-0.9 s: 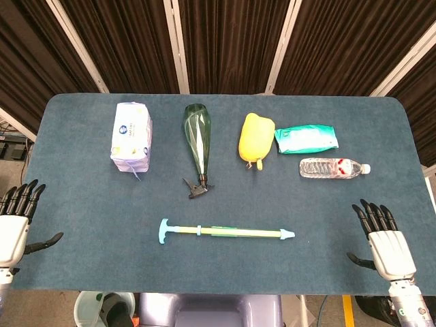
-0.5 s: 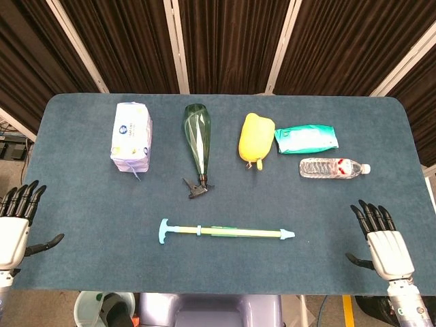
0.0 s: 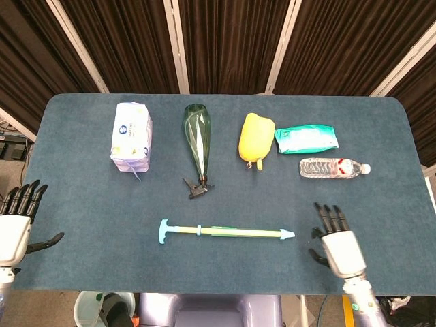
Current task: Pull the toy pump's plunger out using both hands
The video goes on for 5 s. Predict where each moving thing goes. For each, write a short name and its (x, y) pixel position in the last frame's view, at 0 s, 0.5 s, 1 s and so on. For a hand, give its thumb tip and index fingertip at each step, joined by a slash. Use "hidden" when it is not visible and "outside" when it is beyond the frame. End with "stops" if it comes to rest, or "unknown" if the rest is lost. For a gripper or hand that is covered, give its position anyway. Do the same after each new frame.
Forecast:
blue and yellow toy pump: (226, 232) (226, 232) (226, 232) (226, 232) (226, 231) (226, 230) (226, 228) (230, 223) (236, 220) (239, 218) (241, 217)
left robot hand: (63, 234)/(47, 185) (67, 235)/(52, 186) (70, 235)/(56, 187) (70, 235)/(56, 187) (69, 235)/(55, 187) (88, 230)/(79, 199) (138, 223)/(136, 202) (170, 230)/(169, 211) (180, 223)/(181, 203) (191, 221)/(190, 203) (188, 216)/(189, 207)
right robot hand: (309, 250)/(313, 237) (281, 246)/(281, 234) (272, 245)/(272, 231) (268, 243)/(266, 229) (265, 241)/(264, 229) (263, 240)/(263, 229) (264, 238)/(264, 228) (267, 235)/(267, 225) (272, 232)/(272, 223) (275, 230)/(276, 220) (279, 226)/(280, 216)

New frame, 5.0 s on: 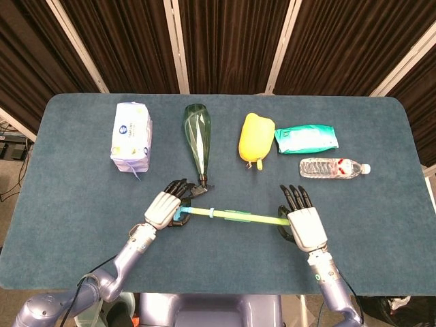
blue and yellow toy pump: (241, 217) (239, 212) (241, 212) (243, 208) (243, 211) (248, 208) (247, 209) (247, 215) (241, 218) (237, 218) (236, 217)
left robot hand: (188, 216)/(189, 207) (183, 211)/(181, 203) (180, 215)/(178, 207) (172, 216)/(170, 208) (160, 221)/(158, 213) (147, 221)/(145, 213) (147, 219)/(146, 211) (151, 226)/(147, 204) (144, 227)/(140, 194) (122, 228)/(117, 190) (95, 232)/(86, 190)
right robot hand: (279, 226)/(280, 216) (284, 221)/(286, 211) (291, 218)/(294, 208) (302, 211)/(306, 200) (315, 209)/(320, 198) (337, 202)/(344, 190) (344, 212)/(350, 200) (342, 226)/(346, 214) (328, 234)/(332, 201) (334, 237)/(341, 191) (354, 239)/(367, 192)

